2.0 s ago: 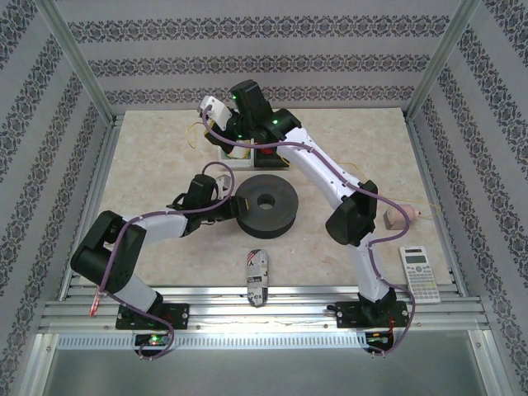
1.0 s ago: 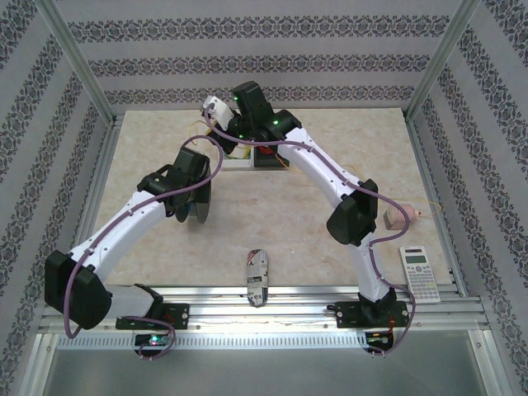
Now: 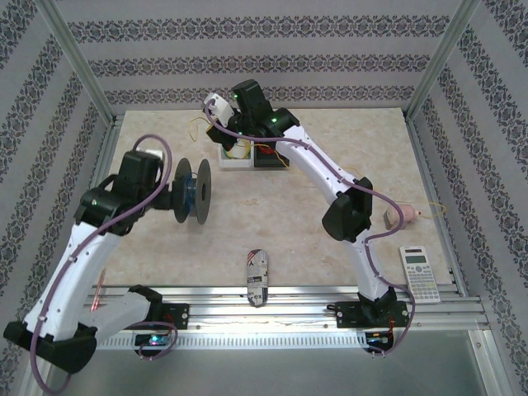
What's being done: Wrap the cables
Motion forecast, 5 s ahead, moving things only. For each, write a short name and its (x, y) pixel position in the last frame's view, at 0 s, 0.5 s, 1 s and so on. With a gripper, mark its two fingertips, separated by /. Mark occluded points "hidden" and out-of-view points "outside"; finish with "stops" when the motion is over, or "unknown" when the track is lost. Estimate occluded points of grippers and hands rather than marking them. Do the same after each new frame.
dark grey cable spool: (192, 191) (192, 196) (186, 189) (177, 175) (178, 170) stops
long yellow cable: (305, 169) (304, 171) (303, 177) (302, 187) stops
robot's left gripper: (142, 186)/(177, 189) (163, 211)/(176, 213) (165, 198)/(166, 198) (159, 186)/(160, 186) (162, 184)/(163, 184) (154, 167)/(162, 168) (146, 156)/(163, 156) (156, 163)/(172, 164) (161, 158)/(176, 158) (164, 158)/(176, 159) (156, 155)/(178, 156)
robot's right gripper: (208, 133)/(209, 132) (205, 136)/(206, 135) (202, 141)/(202, 140) (192, 165)/(193, 164) (197, 165)/(198, 164) (199, 163)/(199, 162) (201, 161)/(201, 161) stops

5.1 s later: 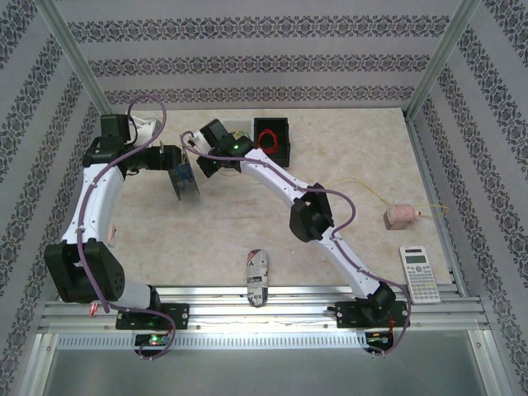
long yellow cable: (302, 187) (302, 187) (303, 188) (304, 187) (309, 184) (312, 180) (314, 179) (314, 181) stops
robot's left gripper: (157, 155)/(179, 156) (164, 156)/(180, 157) (166, 154)/(178, 154) (170, 154)/(180, 154) (173, 154)/(179, 154) (174, 154)/(176, 154) (175, 155)/(178, 155) (173, 156)/(181, 157) (170, 155)/(179, 156) (169, 158)/(181, 159) (174, 161)/(178, 162)
robot's right gripper: (203, 163)/(204, 163) (203, 164)/(204, 163) (204, 165)/(204, 164) (202, 163)/(202, 163) (201, 162)/(208, 156) (211, 163)/(220, 155) (220, 155)/(220, 154) (219, 155)/(220, 154) (220, 158)/(221, 157) (223, 166)/(223, 165) (222, 167)/(222, 166)

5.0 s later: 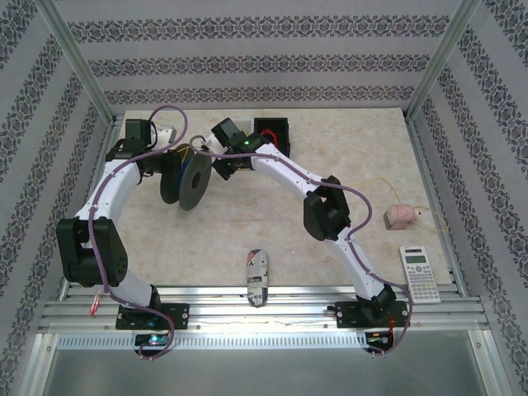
dark grey cable spool: (186, 177) (183, 171) (169, 136) (155, 101) (158, 102) (161, 106) (163, 106) (157, 84) (151, 61) (148, 60) (183, 97)
long yellow cable: (314, 186) (312, 175) (292, 126) (273, 77) (274, 75) (277, 70) (279, 51) (265, 83) (250, 114) (228, 148) (235, 137)
robot's left gripper: (174, 161)/(178, 162) (170, 156)/(172, 156) (143, 96)/(145, 96) (126, 83)/(127, 83) (133, 95)/(135, 95) (134, 90)/(135, 90) (136, 93)/(138, 93) (149, 101)/(150, 102) (123, 56)/(125, 56) (123, 57)/(124, 56) (164, 78)/(166, 78)
robot's right gripper: (222, 167)/(222, 166) (213, 162)/(222, 153) (217, 135)/(237, 108) (236, 144)/(255, 115) (260, 129)/(282, 94) (274, 100)/(294, 76) (282, 60)/(283, 59) (282, 55)/(283, 55) (251, 110)/(252, 109) (213, 151)/(214, 150) (211, 123)/(211, 121)

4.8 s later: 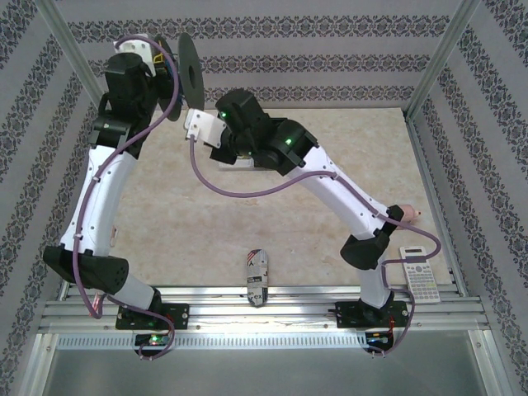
dark grey cable spool: (178, 78) (189, 124) (196, 145) (203, 150) (210, 140) (212, 94) (199, 48) (193, 39) (199, 63) (210, 81) (218, 108)
long yellow cable: (227, 142) (248, 130) (252, 114) (258, 93) (264, 89) (266, 83) (251, 83) (237, 103) (242, 139) (256, 149) (265, 131)
robot's left gripper: (155, 65)/(157, 65) (175, 100)/(176, 101) (190, 130)/(191, 130) (191, 133)/(192, 134) (191, 123)/(192, 124) (187, 77)/(188, 78) (159, 24)/(161, 24) (152, 19)/(154, 19) (172, 58)/(173, 58) (188, 69)/(189, 70) (202, 89)/(204, 89)
robot's right gripper: (208, 137)/(208, 136) (220, 113)/(221, 111) (232, 105)/(233, 104) (248, 97)/(251, 91) (271, 100)/(272, 99) (277, 94)/(278, 93) (262, 87)/(263, 85) (237, 108)/(238, 106) (235, 141)/(236, 139) (234, 131)/(235, 129) (236, 126)/(237, 123)

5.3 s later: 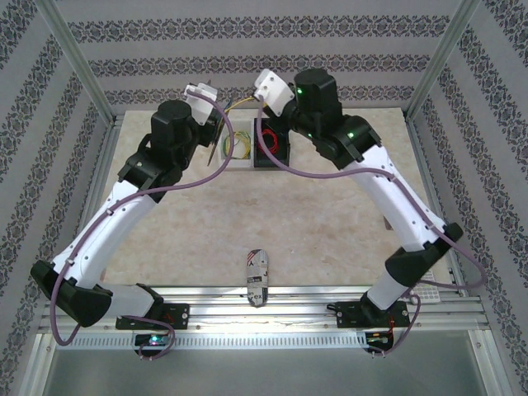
dark grey cable spool: (211, 128) (201, 117) (192, 108) (185, 101) (179, 97) (183, 115) (186, 132) (205, 170) (210, 178) (228, 142) (236, 133)
long yellow cable: (269, 104) (272, 101) (272, 98) (267, 94) (259, 93) (258, 106) (257, 119) (268, 130) (262, 146) (266, 117) (272, 115)
robot's left gripper: (199, 103)/(201, 104) (190, 92)/(191, 93) (181, 85)/(182, 86) (172, 79)/(174, 80) (157, 69)/(159, 69) (153, 66)/(154, 67) (181, 102)/(182, 103) (207, 143)/(208, 144) (212, 153)/(213, 154) (218, 106)/(219, 107) (225, 100)/(226, 100)
robot's right gripper: (264, 102)/(268, 97) (289, 110)/(293, 105) (306, 119)/(312, 114) (317, 123)/(324, 118) (328, 130)/(337, 125) (333, 130)/(334, 129) (339, 109)/(340, 108) (328, 82)/(329, 82) (324, 101)/(324, 101) (314, 137)/(314, 137) (322, 139)/(333, 135)

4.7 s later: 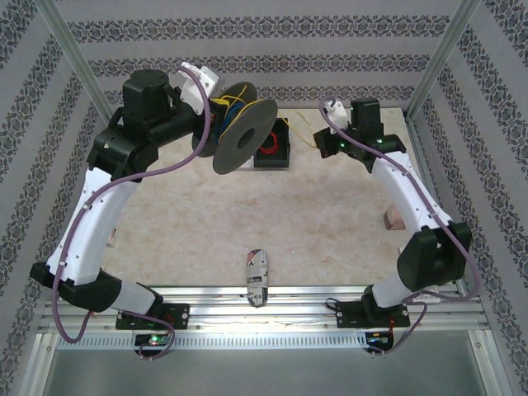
dark grey cable spool: (235, 128) (236, 137) (237, 147) (238, 156) (239, 152) (239, 148) (239, 144) (219, 108) (205, 85) (216, 99) (238, 139)
long yellow cable: (268, 106) (274, 120) (280, 135) (286, 150) (286, 146) (286, 142) (285, 139) (262, 114) (236, 101) (235, 110) (245, 118)
robot's left gripper: (224, 101)/(225, 102) (225, 100)/(226, 101) (236, 120)/(236, 121) (234, 129)/(234, 130) (236, 126)/(236, 127) (233, 117)/(234, 118) (232, 115)/(233, 116) (194, 73)/(195, 73) (172, 65)/(173, 65) (196, 75)/(197, 75) (234, 112)/(235, 112)
robot's right gripper: (315, 137)/(316, 137) (332, 136)/(347, 131) (331, 122)/(347, 117) (320, 158)/(331, 151) (317, 170)/(327, 162) (315, 176)/(323, 168) (324, 165)/(325, 165) (333, 161)/(334, 161) (314, 164)/(316, 164) (244, 165)/(245, 164) (250, 86)/(251, 84)

